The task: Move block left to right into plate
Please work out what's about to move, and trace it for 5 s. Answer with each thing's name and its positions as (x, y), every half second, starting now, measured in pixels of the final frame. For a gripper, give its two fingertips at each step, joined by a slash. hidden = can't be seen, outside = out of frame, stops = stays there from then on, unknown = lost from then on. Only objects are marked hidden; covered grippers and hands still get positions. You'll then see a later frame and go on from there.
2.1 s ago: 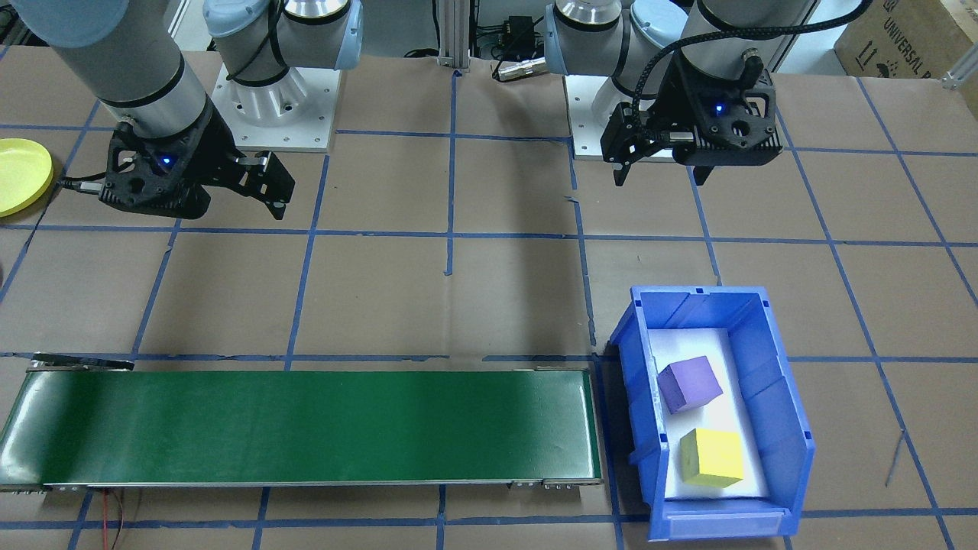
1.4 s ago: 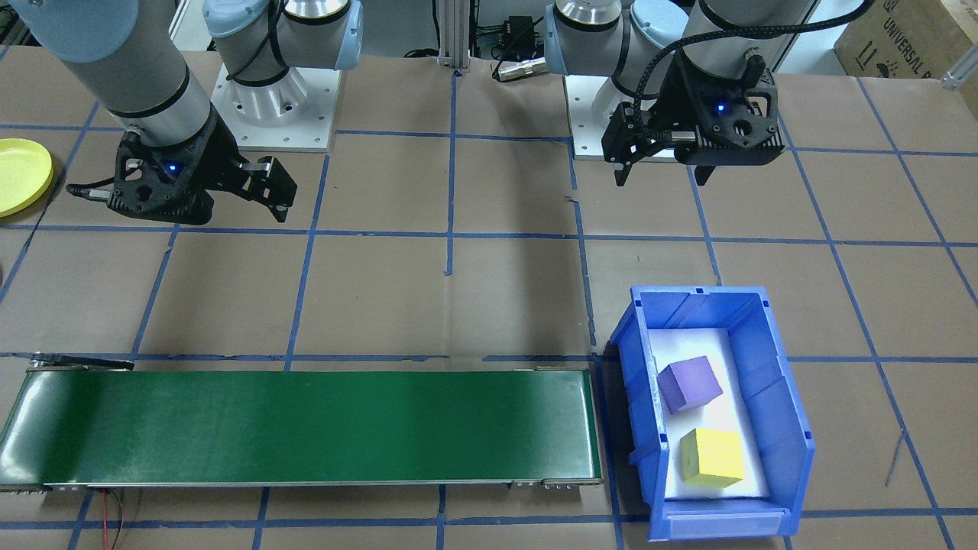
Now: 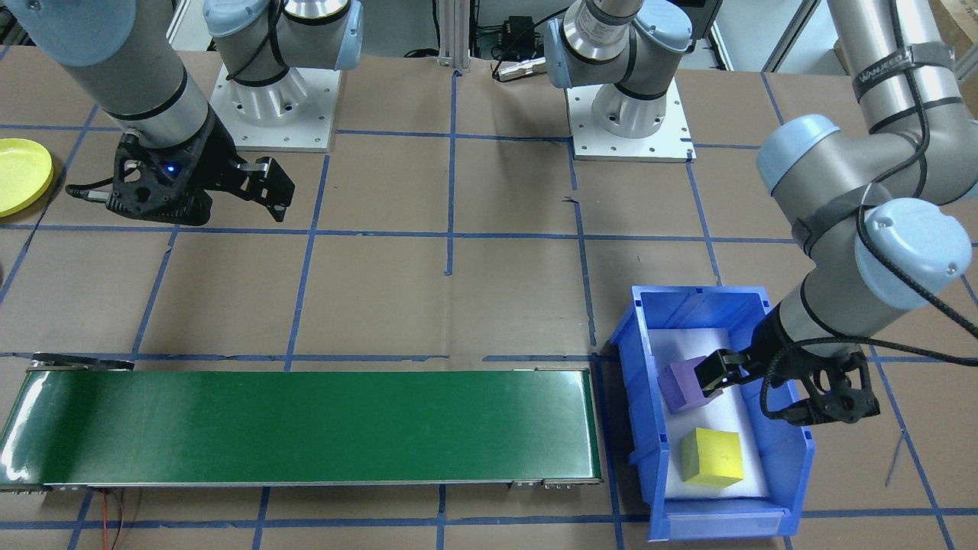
yellow block: (712, 457) (712, 457) (712, 457) (712, 457) (705, 455) (650, 442) (595, 430) (553, 421) (530, 418) (508, 415) (486, 412)
robot's left gripper: (771, 376)/(708, 385) (764, 431)/(700, 428) (744, 452)/(684, 446) (725, 466)/(685, 462) (736, 469)/(694, 465) (755, 438)/(706, 434) (645, 420)/(598, 416) (578, 422)/(524, 416) (577, 419)/(512, 410) (605, 396)/(534, 388) (703, 388)/(633, 388)

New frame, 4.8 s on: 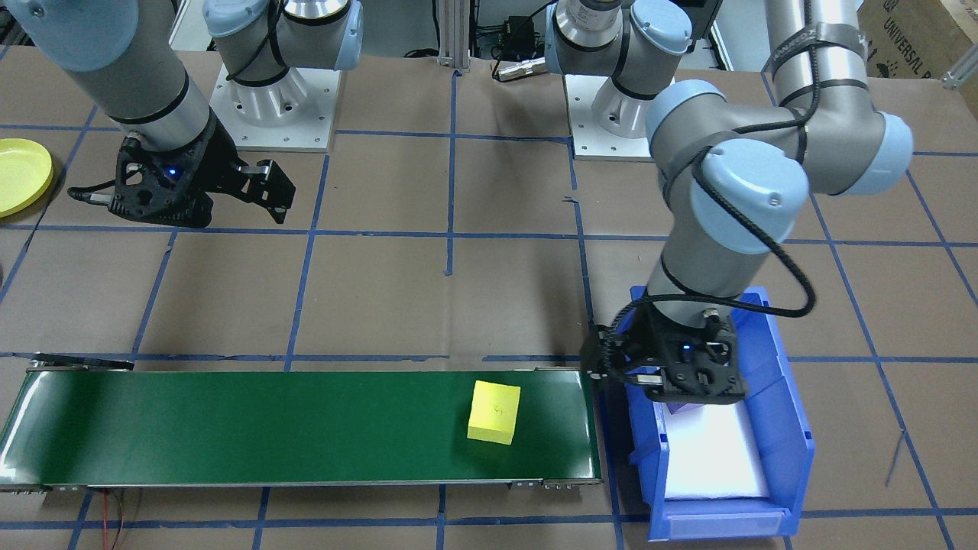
yellow block: (494, 412) (470, 412) (447, 412) (423, 413) (398, 413) (374, 414) (350, 415) (318, 413) (282, 410) (247, 407) (113, 358)
purple block: (689, 383) (689, 383) (689, 383) (689, 383) (689, 383) (689, 383) (689, 387) (677, 391) (659, 396) (641, 401) (593, 406)
robot's left gripper: (666, 387)/(594, 384) (751, 382)/(685, 384) (752, 383)/(688, 363) (739, 395)/(686, 353) (722, 397)/(682, 348) (710, 405)/(676, 356) (695, 404)/(678, 379) (717, 408)/(694, 384) (734, 385)/(698, 371) (663, 396)/(627, 391) (584, 416)/(549, 414)
robot's right gripper: (280, 217)/(212, 210) (280, 217)/(212, 210) (281, 231)/(213, 225) (298, 296)/(232, 292) (320, 337)/(259, 334) (328, 379)/(271, 372) (335, 396)/(279, 387) (340, 405)/(286, 395) (323, 409)/(303, 406) (273, 401)/(253, 401) (120, 355)/(96, 358)

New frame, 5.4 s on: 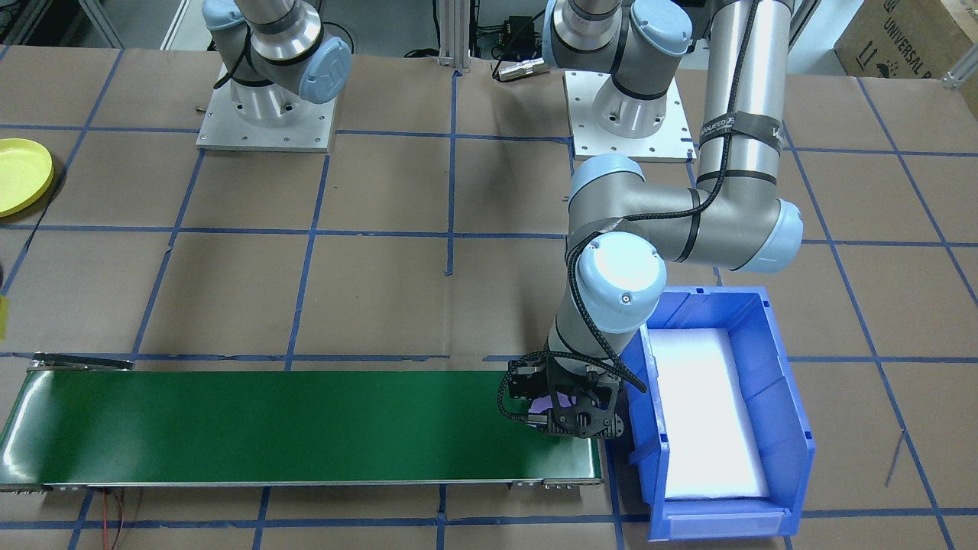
yellow block: (0, 316) hidden hidden hidden (3, 168) stops
purple block: (553, 409) (538, 409) (517, 409) (494, 409) (471, 408) (447, 409) (422, 409) (399, 409) (373, 409) (347, 409) (322, 410)
robot's left gripper: (585, 404)/(522, 400) (584, 401)/(521, 397) (604, 339)/(534, 332) (644, 234)/(569, 227) (661, 200)/(584, 193) (694, 205)/(616, 202) (721, 198)/(644, 199) (715, 192)/(639, 192) stops
robot's right gripper: outside outside outside outside (5, 160)/outside (6, 158)/outside (0, 161)/outside outside (3, 248)/outside (79, 312)/(12, 312) (148, 360)/(89, 352)

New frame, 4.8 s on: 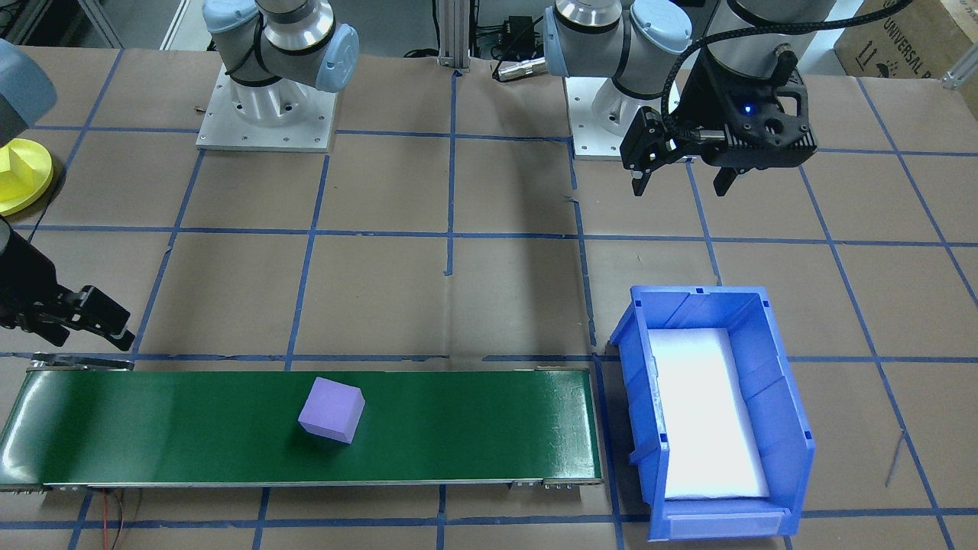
purple block: (330, 409) (305, 410) (280, 411) (255, 411) (230, 412) (205, 412) (169, 409) (147, 406) hidden hidden hidden
robot's right gripper: (129, 345)/(68, 340) (177, 393)/(122, 378) (219, 405)/(166, 385) (232, 410)/(183, 388) (237, 414)/(189, 391) (242, 422)/(198, 404) (222, 419)/(192, 413) (127, 393)/(86, 396) outside outside outside

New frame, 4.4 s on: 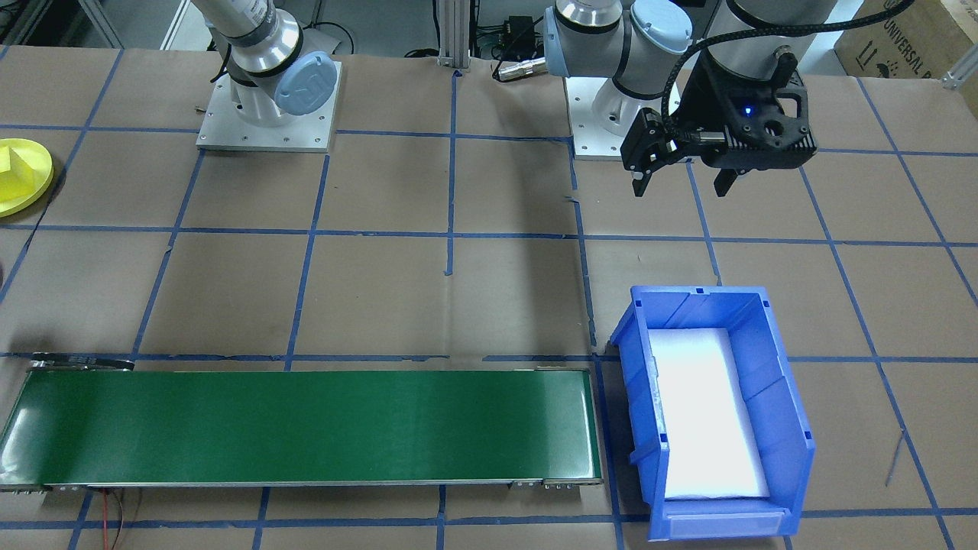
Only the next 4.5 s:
robot's right gripper: outside outside outside outside outside (35, 261)/outside (204, 229)/(123, 223) (316, 216)/(241, 212) (313, 220)/(239, 217) (262, 229)/(187, 223)

